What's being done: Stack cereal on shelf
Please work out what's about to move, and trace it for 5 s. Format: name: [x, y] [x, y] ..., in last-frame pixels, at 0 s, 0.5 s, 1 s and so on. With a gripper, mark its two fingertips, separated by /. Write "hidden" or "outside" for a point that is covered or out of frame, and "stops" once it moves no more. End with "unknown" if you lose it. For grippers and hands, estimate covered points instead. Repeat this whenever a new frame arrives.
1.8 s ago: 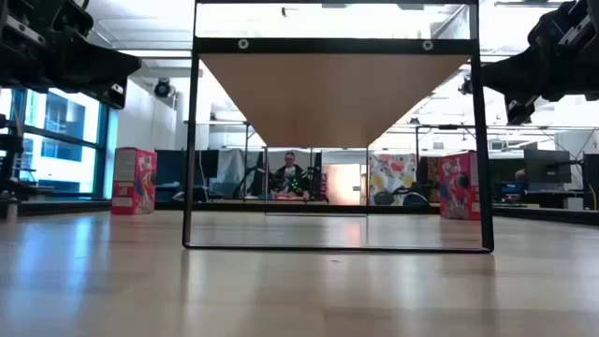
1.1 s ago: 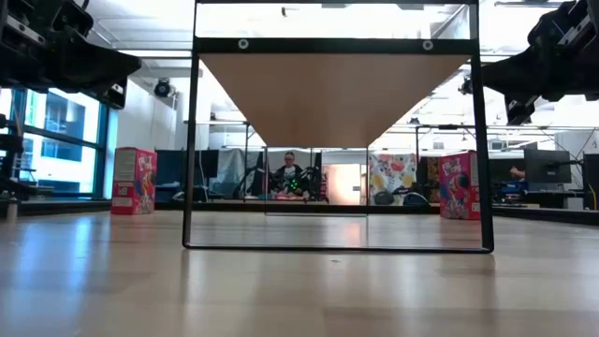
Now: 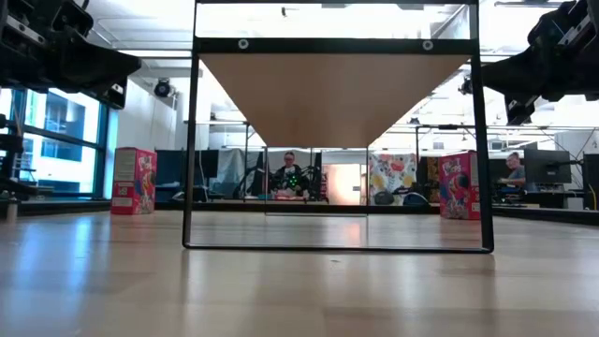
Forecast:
pink cereal box: [461, 185] [461, 185] [461, 185] [461, 185] [461, 185] [461, 185] [461, 185] [461, 185] [453, 173] [414, 109] [375, 46]
robot's right gripper: [471, 77]/[471, 77] [471, 77]/[471, 77] [471, 76]/[471, 76] [469, 70]/[469, 70] [463, 28]/[464, 33] [440, 95]/[467, 101] [437, 148]/[464, 145] [440, 177]/[466, 173] [446, 178]/[461, 175] [451, 137]/[459, 139] outside

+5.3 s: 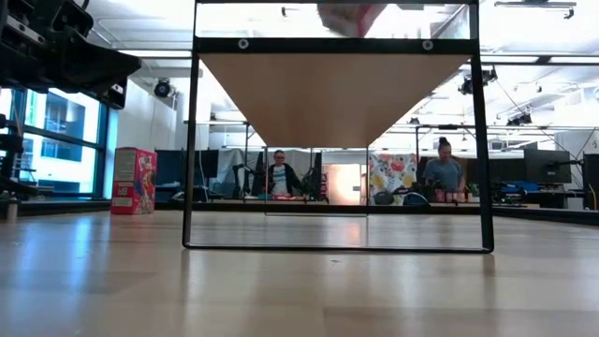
robot's right gripper: outside [348, 54]/[350, 57] [342, 77]/[349, 79] [349, 86]/[359, 91] [357, 72]/[368, 74] [354, 76]/[365, 78] [355, 82]/[367, 84] [349, 86]/[370, 88] [345, 84]/[367, 88] [354, 84]/[376, 88] [352, 81]/[373, 88]

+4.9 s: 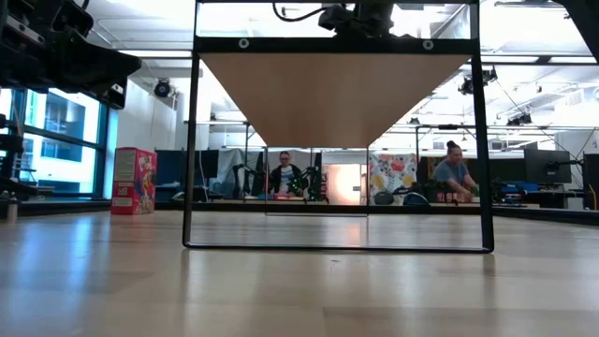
robot's left gripper: [139, 66]/[139, 66] [139, 66]/[139, 66] [139, 66]/[139, 66] [139, 66]/[139, 66] [139, 66]/[139, 66] [139, 66]/[139, 66] [139, 65]/[139, 65] [148, 42]/[147, 41] [164, 65]/[163, 48] [124, 99]/[152, 98] [121, 133]/[150, 136]
robot's right gripper: [352, 81]/[375, 88] [346, 78]/[367, 86] [345, 78]/[366, 88] [360, 80]/[379, 88] [368, 44]/[381, 59] [421, 52]/[428, 67] [407, 0]/[402, 20] outside/[407, 21] [407, 11]/[405, 31] [406, 19]/[405, 38] [406, 19]/[405, 40]

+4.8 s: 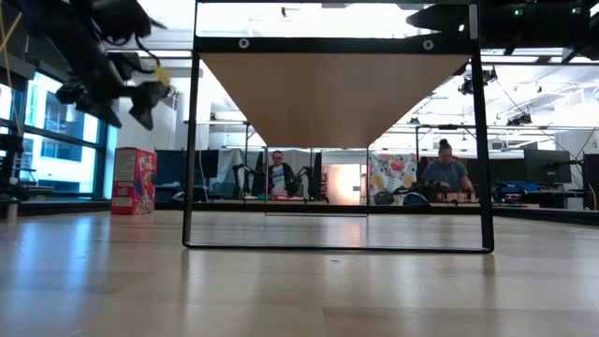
pink cereal box: [134, 181] [134, 181] [134, 181] [132, 181] [183, 104] [247, 66] hidden hidden hidden hidden hidden
robot's left gripper: [119, 122]/[148, 126] [127, 140]/[156, 141] [123, 156]/[152, 159] [126, 159]/[145, 161] [180, 87]/[190, 83] [245, 53]/[253, 48] [287, 66]/[295, 65] [295, 69]/[303, 68] [292, 70]/[304, 69] [287, 48]/[299, 45] [263, 68]/[265, 67]
robot's right gripper: [406, 20]/[405, 39] [402, 26]/[402, 46] [397, 35]/[399, 54] [397, 35]/[399, 54] [397, 37]/[400, 55] [397, 36]/[400, 55] [397, 38]/[400, 57] stops

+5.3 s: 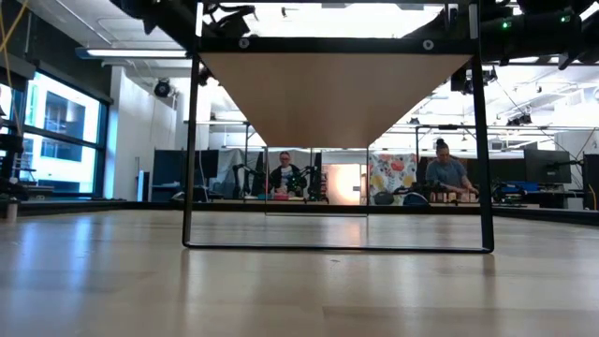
robot's left gripper: [259, 90]/[259, 90] [269, 98]/[269, 98] [277, 89]/[277, 89] [285, 77]/[285, 77] [300, 59]/[301, 59] [300, 73]/[300, 73] [298, 75]/[298, 75] [280, 57]/[280, 57] [207, 55]/[207, 55] [195, 36]/[195, 36] [197, 35]/[197, 35]
robot's right gripper: [397, 42]/[400, 60] [397, 42]/[400, 60] [397, 42]/[400, 60] [397, 42]/[400, 60] [397, 43]/[400, 61] [396, 44]/[400, 62] [396, 45]/[400, 63] [396, 46]/[400, 63] [396, 46]/[400, 62] [397, 22]/[397, 44] [480, 56]/[492, 77]

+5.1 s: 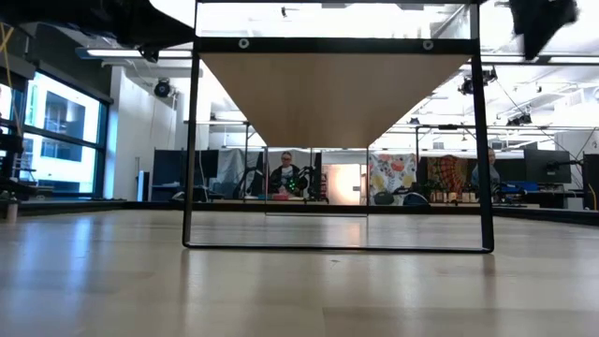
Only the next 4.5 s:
robot's right gripper: [515, 38]/[527, 60] outside outside outside outside outside outside outside outside outside

